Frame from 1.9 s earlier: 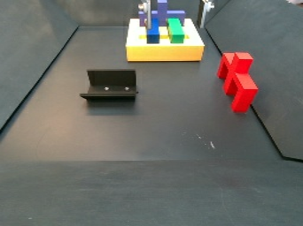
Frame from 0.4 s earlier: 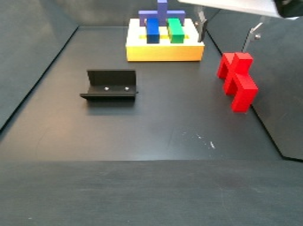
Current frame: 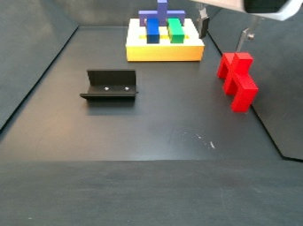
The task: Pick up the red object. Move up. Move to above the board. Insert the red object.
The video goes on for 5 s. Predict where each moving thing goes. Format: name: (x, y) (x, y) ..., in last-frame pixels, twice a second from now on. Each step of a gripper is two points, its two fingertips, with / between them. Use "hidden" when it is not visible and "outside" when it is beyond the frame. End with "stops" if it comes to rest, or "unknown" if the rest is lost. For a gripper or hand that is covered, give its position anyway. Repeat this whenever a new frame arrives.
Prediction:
red three-legged block: (238, 81) (238, 81) (238, 81) (238, 81) (238, 81) (238, 81) (237, 80) (235, 78) (234, 78) (238, 74) (243, 46)
gripper: (202, 37)/(237, 49) (210, 40)/(237, 53) (227, 52)/(247, 67) (236, 55)/(249, 72) (237, 56)/(248, 73) (234, 55)/(246, 72) (237, 58)/(242, 65) (234, 55)/(240, 62) (233, 55)/(239, 63) (234, 52)/(239, 59) (246, 12)/(255, 17)

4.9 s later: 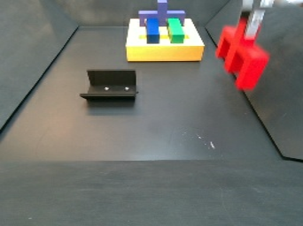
red three-legged block: (243, 53) (243, 20) (244, 0) hidden hidden hidden hidden hidden (167, 1) (165, 6) (164, 11)
gripper: (241, 29)/(248, 35) outside outside outside outside outside outside outside outside outside outside

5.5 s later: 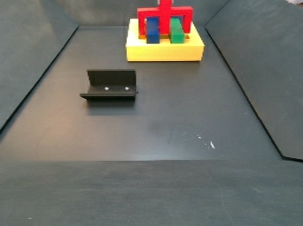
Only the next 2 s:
red three-legged block: (165, 16) (164, 19) (164, 22) (164, 25) (163, 28)
gripper: (158, 2)/(171, 1) (157, 7)/(169, 7) (158, 8)/(171, 7) (156, 14)/(169, 14) (156, 16)/(169, 16)

